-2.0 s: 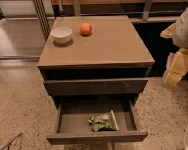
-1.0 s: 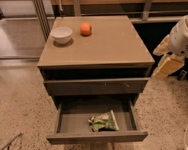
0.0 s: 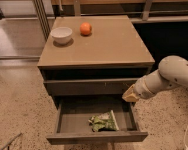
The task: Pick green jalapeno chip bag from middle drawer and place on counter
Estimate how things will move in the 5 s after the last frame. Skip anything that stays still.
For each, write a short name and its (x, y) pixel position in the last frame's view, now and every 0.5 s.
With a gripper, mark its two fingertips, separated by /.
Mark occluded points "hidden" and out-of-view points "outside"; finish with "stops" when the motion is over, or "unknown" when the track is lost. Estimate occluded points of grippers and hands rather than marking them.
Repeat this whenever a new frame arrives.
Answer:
robot gripper with yellow fingers: (123, 99)/(123, 96) (123, 100)/(123, 97) (121, 106)/(121, 104) (111, 113)/(111, 111) (107, 117)/(107, 115) (106, 119)/(107, 117) (105, 121)/(105, 119) (104, 125)/(105, 118) (101, 130)/(105, 115) (100, 132)/(104, 113) (100, 133)/(103, 115)

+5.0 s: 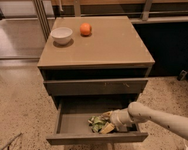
green jalapeno chip bag: (104, 122) (104, 122) (103, 121) (103, 120) (103, 118) stops
grey wooden drawer: (97, 121) (97, 121) (97, 119) (97, 118) stops
robot gripper with yellow fingers: (100, 133)/(103, 115) (100, 132)/(101, 120) (100, 128)/(101, 120) (100, 123)/(101, 118) (100, 118)/(100, 116) (101, 116)/(101, 114) (101, 117)/(101, 115) (100, 118)/(100, 116) (100, 118)/(100, 115) (100, 118)/(101, 113) (99, 121)/(102, 110)

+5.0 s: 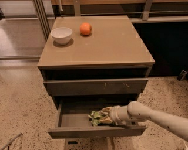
green jalapeno chip bag: (103, 118) (103, 118) (103, 117) (103, 117) (103, 118) (98, 115) (94, 108) (95, 101) (98, 90) (100, 80) (101, 77)
robot gripper with yellow fingers: (99, 121)/(102, 110) (99, 119)/(101, 112) (99, 118)/(101, 113) (99, 117)/(101, 114) (99, 117)/(100, 114) (94, 112)/(95, 109) (89, 105)/(90, 101) (90, 97)/(91, 93) (93, 85)/(94, 81) (95, 74)/(97, 69) (96, 70)/(98, 66)

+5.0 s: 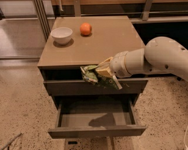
green jalapeno chip bag: (101, 77) (102, 68) (104, 52) (106, 39) (105, 39) (103, 41) (102, 45) (104, 48) (104, 50) stops
robot gripper with yellow fingers: (96, 70)/(98, 66) (97, 59)/(100, 56) (100, 42)/(103, 39) (102, 29)/(105, 25) (101, 29)/(104, 26) (100, 32)/(103, 28) (100, 36)/(102, 33) (101, 40)/(103, 37) (101, 44)/(104, 40) stops

